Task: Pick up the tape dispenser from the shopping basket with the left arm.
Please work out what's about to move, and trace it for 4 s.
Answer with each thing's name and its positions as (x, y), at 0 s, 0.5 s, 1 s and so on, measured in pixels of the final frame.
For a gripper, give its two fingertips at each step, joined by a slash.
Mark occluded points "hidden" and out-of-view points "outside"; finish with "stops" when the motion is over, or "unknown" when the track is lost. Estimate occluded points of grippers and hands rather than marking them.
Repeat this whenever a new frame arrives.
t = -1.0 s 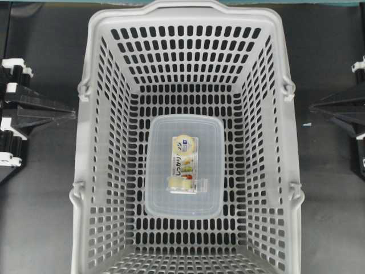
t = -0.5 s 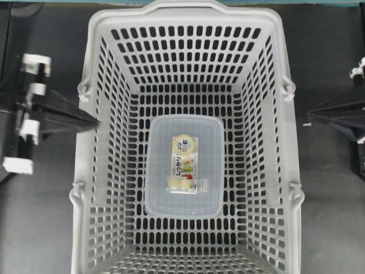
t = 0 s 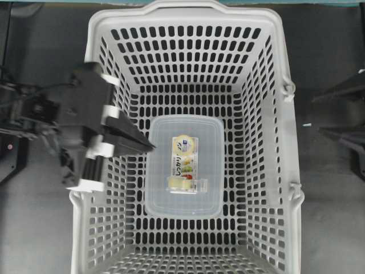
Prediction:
clear tape dispenser with yellowish tape: (187, 184) (187, 184) (187, 184) (187, 184) (188, 176) (186, 163) (188, 156) (189, 158) (190, 159)
left gripper: (155, 147)/(154, 150) (169, 155)/(166, 170) (182, 163)/(177, 190) (184, 170)/(181, 195) (185, 165)/(181, 185) (183, 152)/(180, 174) (185, 145)/(182, 168) (186, 147)/(182, 169) (186, 148)/(183, 170)
right gripper: (313, 100)/(319, 130) (313, 98)/(319, 130) (313, 97)/(318, 131) (313, 96)/(318, 131) (313, 96)/(319, 131) (314, 96)/(319, 132) (314, 96)/(320, 132) (317, 96)/(323, 131) (319, 95)/(325, 130)

